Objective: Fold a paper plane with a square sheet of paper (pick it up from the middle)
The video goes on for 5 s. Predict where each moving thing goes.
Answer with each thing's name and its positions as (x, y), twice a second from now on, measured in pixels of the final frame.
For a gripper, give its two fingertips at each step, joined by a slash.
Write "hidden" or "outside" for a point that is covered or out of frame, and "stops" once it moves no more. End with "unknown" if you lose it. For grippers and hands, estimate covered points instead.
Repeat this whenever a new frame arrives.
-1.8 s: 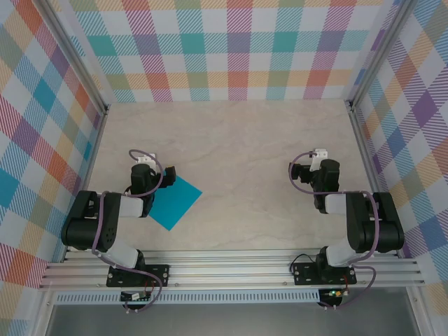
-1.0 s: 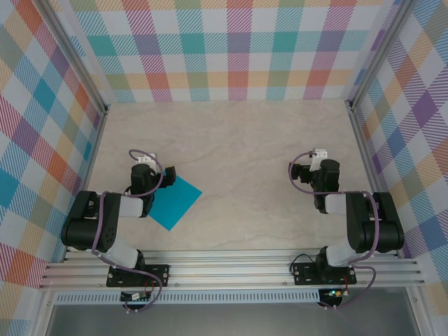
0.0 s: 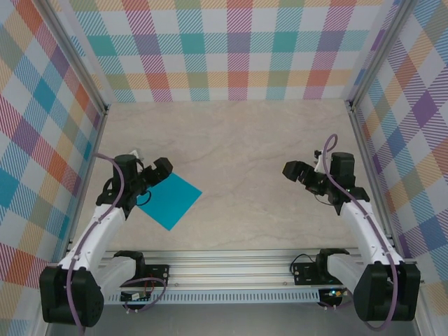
teal square paper sheet: (167, 198) (167, 198) (167, 198) (193, 195) (215, 194) (219, 196) (222, 196) (228, 195) (242, 194) stops
robot's left gripper: (150, 175)/(168, 164) (165, 197)/(185, 187) (165, 189)/(185, 180) (180, 187)/(200, 180) (219, 186)/(239, 184) (181, 180)/(204, 173) (162, 193)/(185, 184) (166, 193)/(188, 185) (167, 190)/(189, 183) (167, 191)/(189, 184) (170, 192)/(191, 186)
robot's right gripper: (283, 168)/(298, 177) (263, 172)/(279, 179) (254, 178)/(272, 184) (261, 181)/(282, 187) (269, 185)/(291, 192) (240, 182)/(257, 185) (216, 185)/(232, 187) (229, 185)/(247, 187) (233, 186)/(256, 183) (233, 195)/(256, 190) (230, 192)/(253, 187)

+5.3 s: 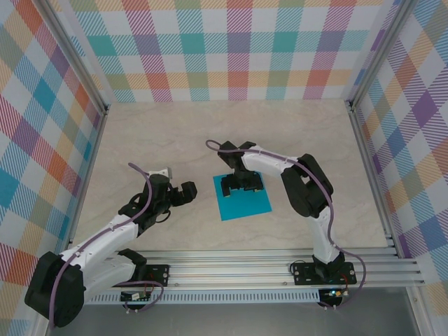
teal square paper sheet: (242, 194) (242, 194) (242, 194) (241, 193) (240, 191) (232, 182) (237, 186) (244, 189) (251, 191) stops
robot's left gripper: (170, 192)/(192, 186) (170, 192)/(191, 187) (170, 191)/(191, 187) (169, 193)/(191, 188) (169, 193)/(191, 188) (170, 192)/(191, 188) (179, 193)/(200, 189) (189, 192)/(209, 188) (201, 190)/(217, 188) stops
robot's right gripper: (230, 195)/(253, 191) (230, 195)/(253, 191) (231, 195)/(252, 191) (233, 194)/(251, 191) (236, 191)/(244, 190) (229, 178)/(235, 179) (238, 183)/(246, 187) (247, 186)/(262, 191) (256, 188)/(272, 192) stops

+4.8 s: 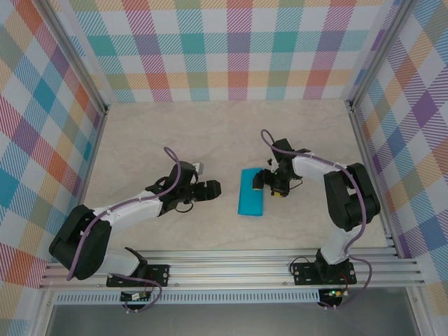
robot's left gripper: (204, 191)/(219, 189) (204, 191)/(220, 189) (204, 191)/(220, 189) (204, 191)/(220, 189) (212, 189)/(221, 188) (228, 189)/(228, 189) (231, 189)/(231, 189) (243, 191)/(243, 191) (244, 195)/(244, 195) (242, 192)/(242, 192) (229, 183)/(229, 183)

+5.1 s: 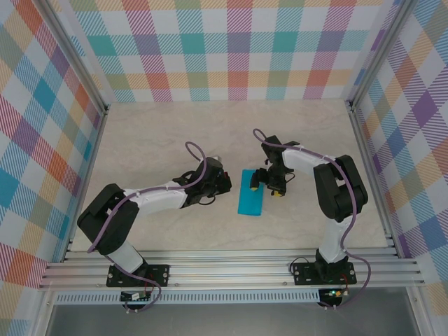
robot's left gripper: (229, 183)/(229, 183) (231, 186)/(231, 186) (236, 188)/(236, 188) (237, 187)/(237, 187) (239, 186)/(239, 186) (241, 188)/(241, 188) (245, 190)/(245, 190) stops
robot's right gripper: (254, 191)/(272, 195) (254, 191)/(272, 196) (255, 192)/(273, 197) (254, 192)/(273, 197) (256, 192)/(273, 197) (256, 193)/(273, 197) (256, 193)/(273, 197) (255, 191)/(272, 195) (259, 184)/(269, 187) (255, 189)/(258, 191) (256, 193)/(259, 195)

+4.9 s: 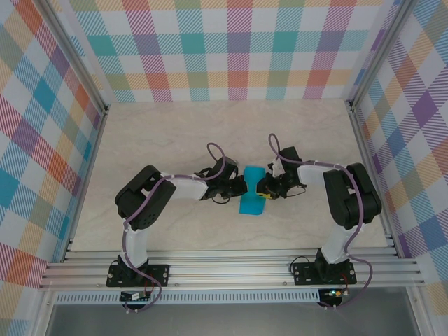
robot's right gripper: (256, 193)/(259, 195) (255, 190)/(259, 192) (257, 201)/(260, 203) (256, 202)/(259, 204) (257, 206)/(260, 208) (255, 211)/(259, 213) (255, 208)/(259, 210) (257, 210)/(261, 212) (257, 192)/(261, 194) (257, 193)/(261, 195) (258, 188)/(262, 190)

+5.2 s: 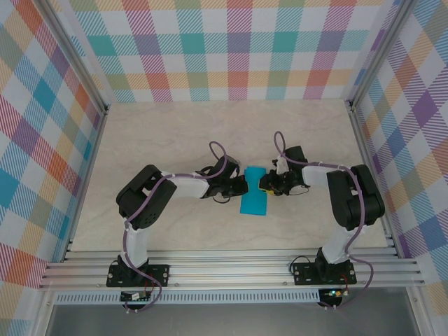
teal square paper sheet: (255, 191) (255, 191) (255, 191) (255, 192) (255, 192) (254, 192) (253, 193) (253, 193) (250, 189) (247, 185) (244, 181)
robot's left gripper: (247, 190)/(247, 190) (247, 190)/(247, 190) (247, 190)/(247, 190) (247, 190)/(247, 190) (247, 190)/(247, 190) (246, 191)/(246, 191) (229, 190)/(234, 189) (220, 196)/(224, 195) (219, 196)/(223, 195) (215, 193)/(220, 192) (207, 192)/(212, 191)
robot's right gripper: (258, 187)/(262, 190) (259, 181)/(263, 183) (258, 171)/(263, 173) (259, 172)/(263, 175) (259, 168)/(263, 171) (261, 166)/(266, 170) (262, 182)/(272, 187) (258, 189)/(267, 193) (255, 192)/(261, 194) (254, 188)/(255, 189) (245, 179)/(247, 181)

